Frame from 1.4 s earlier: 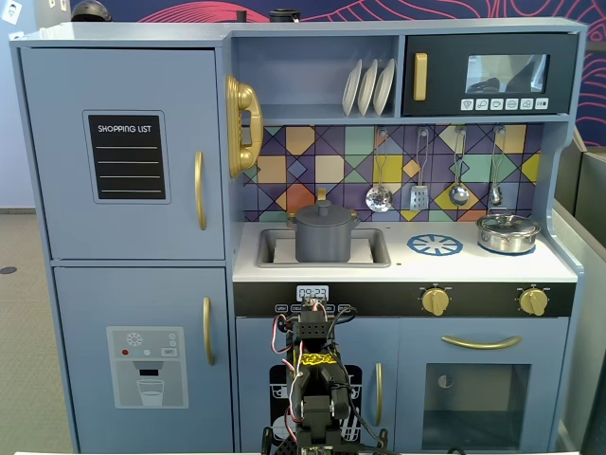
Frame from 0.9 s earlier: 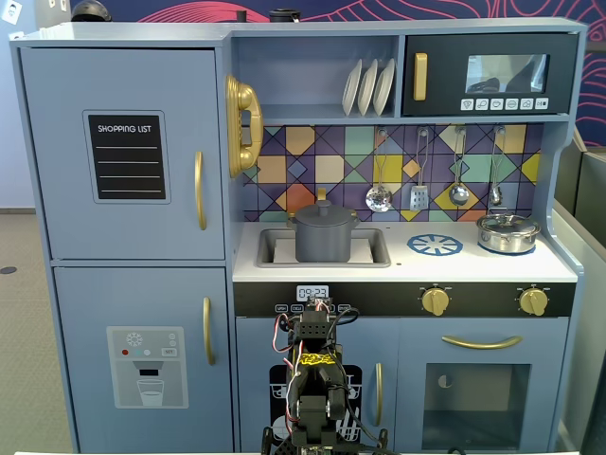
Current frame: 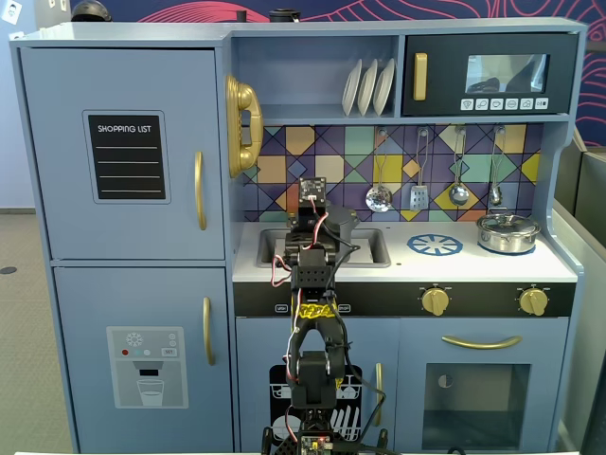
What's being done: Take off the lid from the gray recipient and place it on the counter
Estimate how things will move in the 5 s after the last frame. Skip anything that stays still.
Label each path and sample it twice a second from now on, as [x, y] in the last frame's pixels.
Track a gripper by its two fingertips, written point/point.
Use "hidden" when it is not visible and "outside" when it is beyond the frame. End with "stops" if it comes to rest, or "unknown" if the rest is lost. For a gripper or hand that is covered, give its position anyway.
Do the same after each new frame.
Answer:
gray pot lid: [324, 214] [324, 214] [324, 214] [324, 214] [324, 214] [338, 206] [375, 213] [414, 234] [427, 251] stops
black robot gripper: [309, 210]/[315, 210] [311, 207]/[325, 207] [314, 206]/[336, 204] [317, 206]/[333, 204] [318, 205]/[330, 205] [331, 197]/[342, 197] [368, 205]/[379, 206] [409, 226]/[419, 229] [421, 243]/[432, 246] [414, 249]/[427, 252] [375, 262]/[387, 264]

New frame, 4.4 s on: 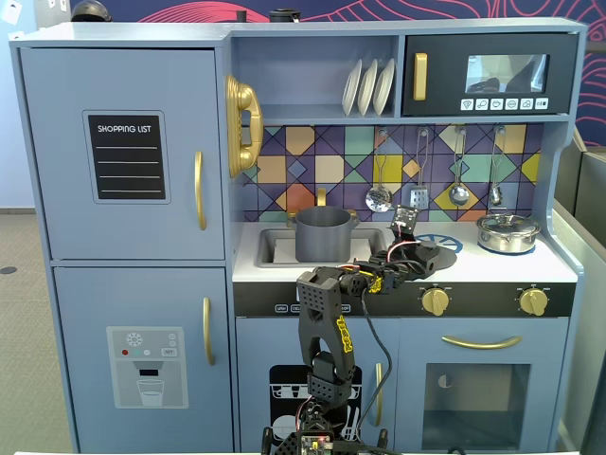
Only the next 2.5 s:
black robot gripper: [421, 246]/[435, 249] [383, 260]/[395, 262] [345, 273]/[355, 274] [319, 297]/[327, 298] [314, 325]/[320, 325] [314, 330]/[321, 330]

